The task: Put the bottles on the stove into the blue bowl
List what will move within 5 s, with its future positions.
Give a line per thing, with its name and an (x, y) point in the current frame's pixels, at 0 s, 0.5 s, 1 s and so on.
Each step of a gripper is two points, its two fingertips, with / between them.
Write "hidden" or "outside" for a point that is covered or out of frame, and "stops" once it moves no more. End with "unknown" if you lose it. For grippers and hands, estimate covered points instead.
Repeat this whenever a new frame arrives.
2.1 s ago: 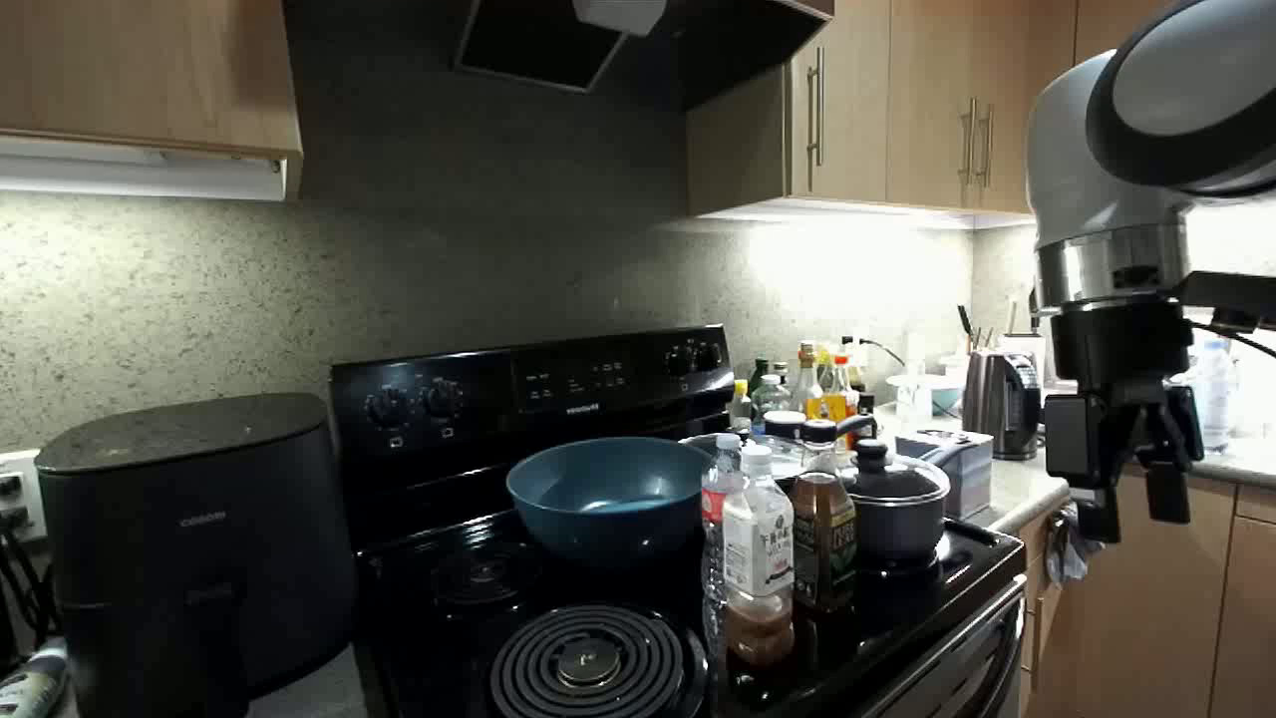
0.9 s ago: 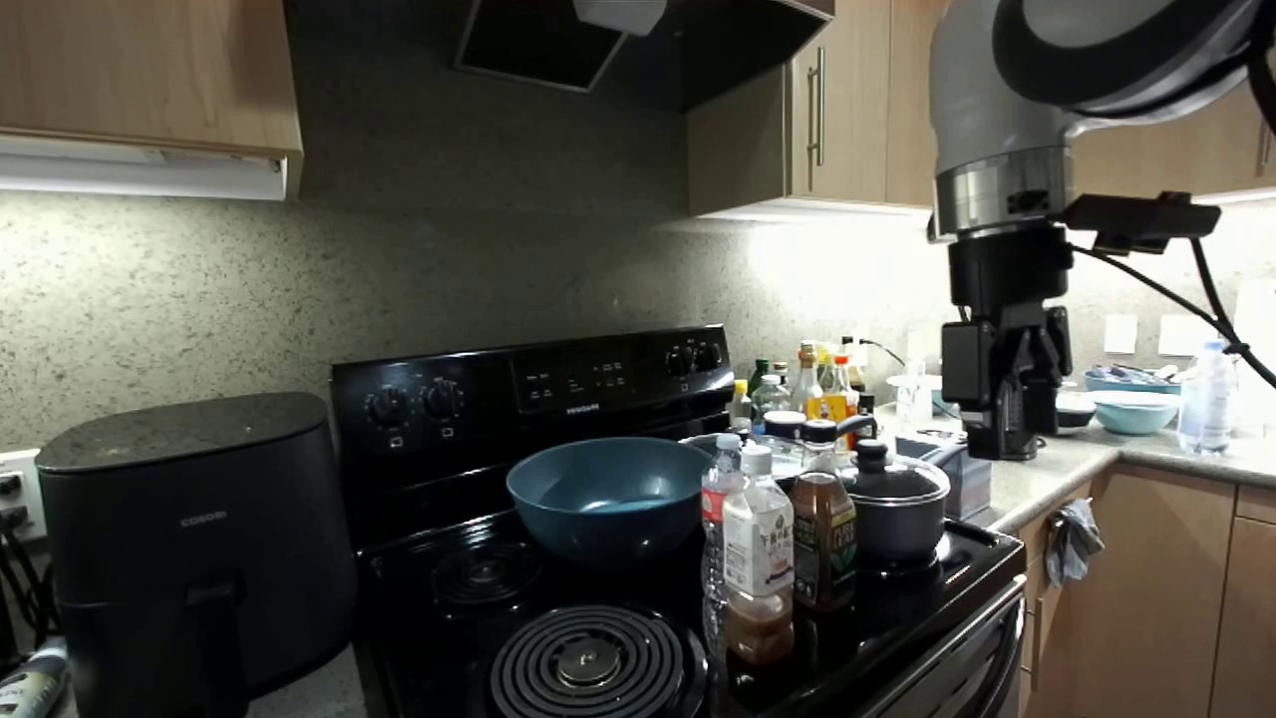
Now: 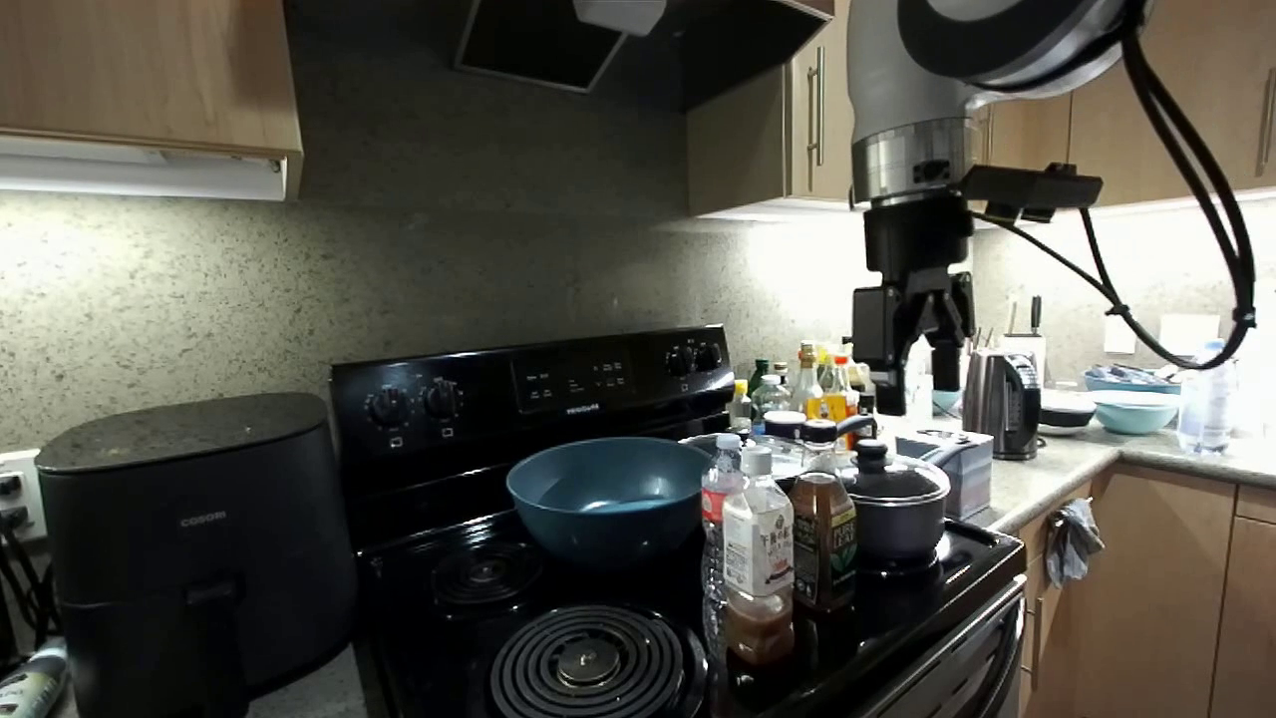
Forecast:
white-label drink bottle: (758, 556) (758, 556) (758, 556) (758, 556) (758, 556) (758, 556) (758, 556) (758, 555) (734, 534) (678, 450) (641, 390)
gripper: (944, 390)/(892, 412) (848, 396)/(795, 424) (849, 398)/(796, 424) (814, 441)/(760, 467) (791, 447)/(738, 475) (795, 437)/(744, 466) (788, 464)/(741, 494) (768, 484)/(743, 500) (748, 467)/(727, 479) (695, 382)/(672, 395) (657, 328)/(633, 341)

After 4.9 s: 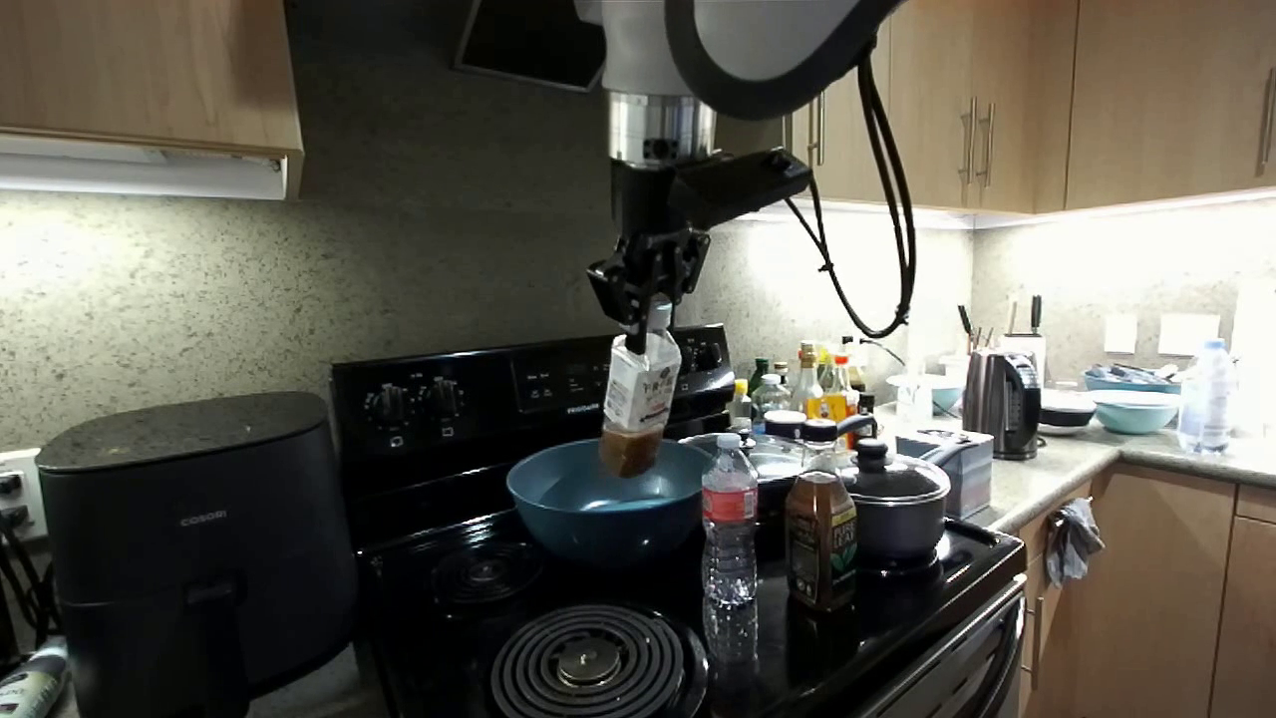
white-label drink bottle: (642, 393) (640, 386) (632, 437) (637, 454) (638, 457) (596, 457) stops
gripper: (662, 335)/(638, 348) (658, 339)/(635, 354) (646, 391)/(625, 407) (652, 420)/(631, 436) (671, 399)/(628, 431) (683, 366)/(627, 400) (752, 350)/(687, 386) (782, 351)/(715, 388) (779, 372)/(714, 407) (785, 378)/(722, 415) (781, 417)/(726, 453)

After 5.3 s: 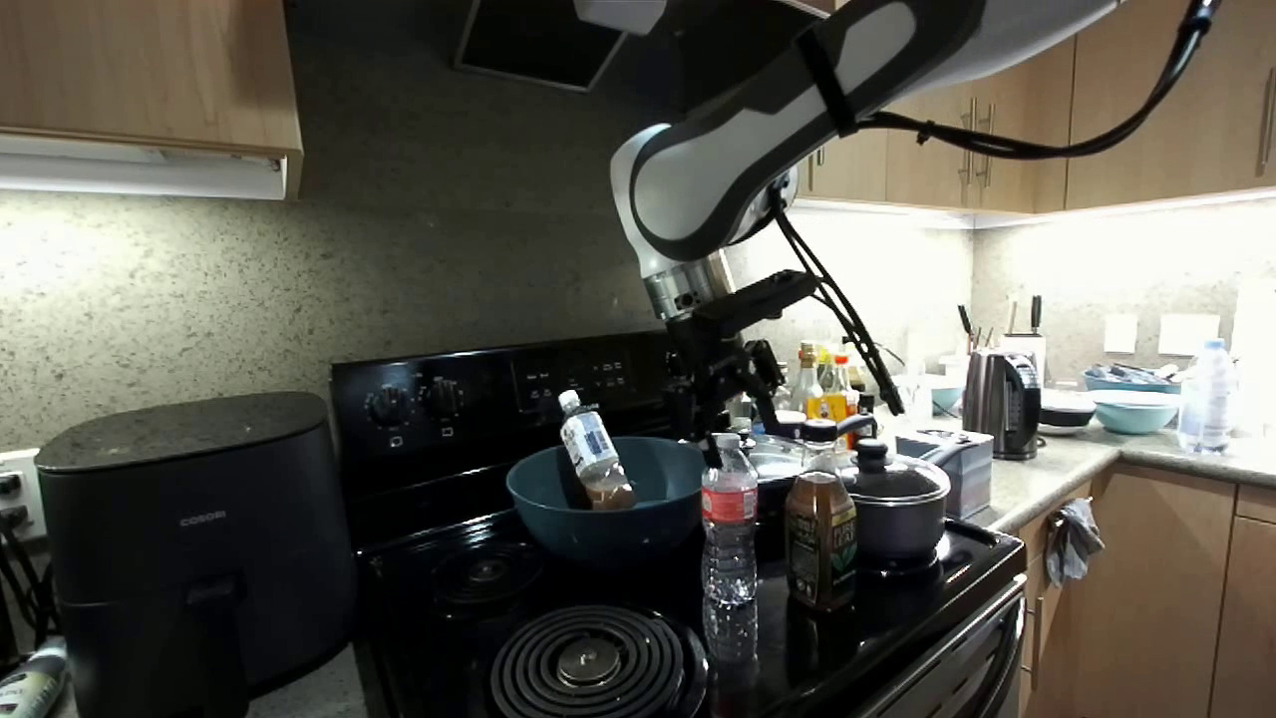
clear water bottle with red label: (730, 521) (728, 519) (720, 506) (695, 461) (674, 415) (653, 405) (641, 430) (633, 467) (626, 499) stops
large blue bowl: (610, 499) (610, 499) (605, 497) (592, 494) (585, 493) (584, 493) (589, 494) (596, 497) stops
gripper: (772, 430)/(719, 465) (748, 451)/(710, 477) (728, 447)/(709, 458) (705, 403)/(685, 413) (687, 349)/(664, 357) (673, 340)/(650, 348) (667, 379)/(646, 387) (682, 409)/(658, 420) (698, 389)/(646, 410) (740, 340)/(677, 369) (776, 316)/(708, 350)

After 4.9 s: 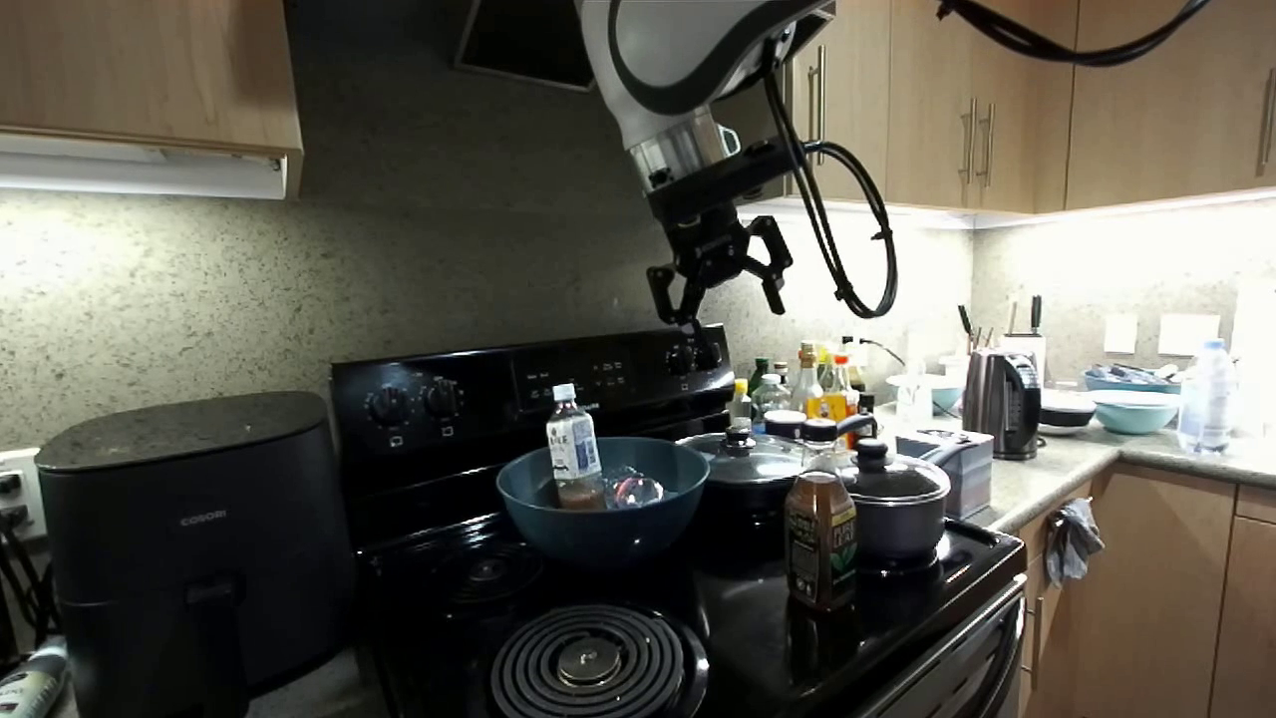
gripper: (777, 314)/(709, 348) (777, 328)/(710, 363) (857, 354)/(792, 391) (870, 361)/(805, 398) (856, 389)/(797, 424) (850, 390)/(793, 425) (855, 426)/(805, 462) (852, 445)/(829, 465) (848, 449)/(832, 463) (852, 436)/(815, 468) (848, 440)/(805, 477)

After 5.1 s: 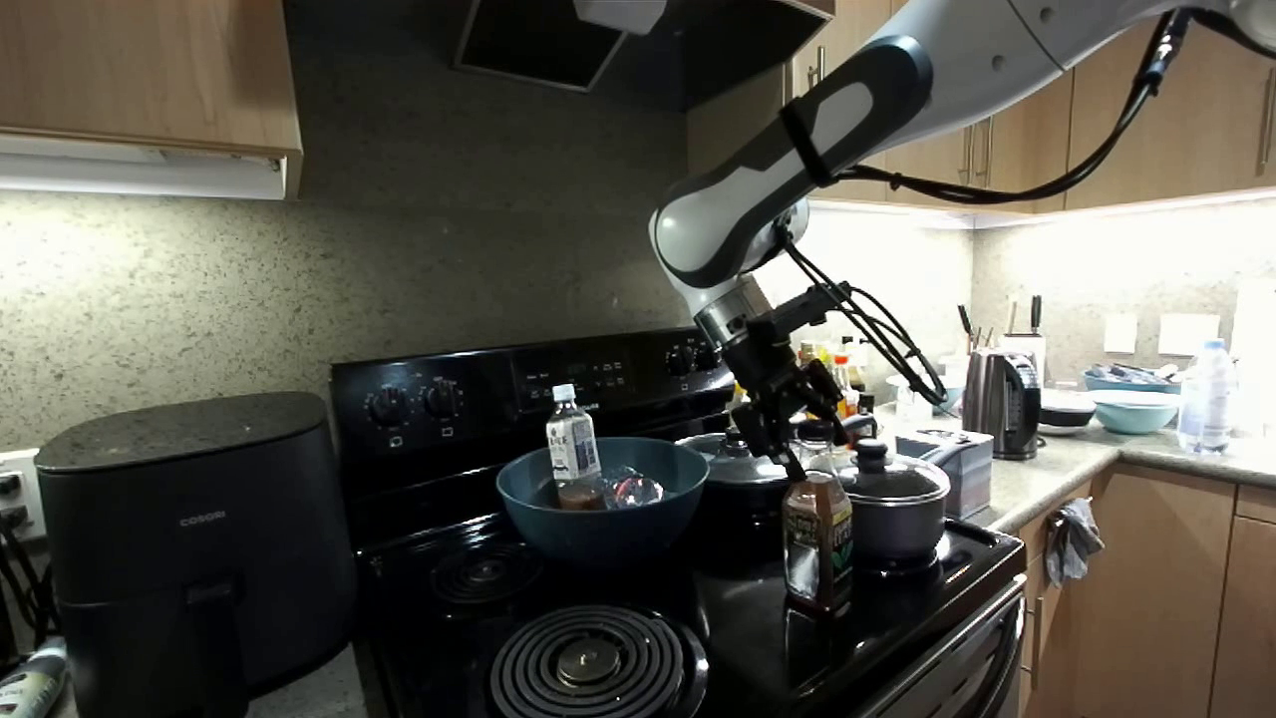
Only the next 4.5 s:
brown Pure Leaf tea bottle: (817, 523) (816, 521) (786, 502) (740, 463) (702, 437) (665, 427) (630, 417) (600, 430) (591, 446) (598, 460)
gripper: (844, 444)/(803, 479) (831, 458)/(809, 476) (810, 452)/(788, 468) (752, 398)/(725, 409) (721, 372)/(691, 381) (675, 362)/(642, 371) (642, 353)/(609, 361) (613, 375)/(582, 383) (598, 393)/(568, 402) (630, 385)/(586, 400)

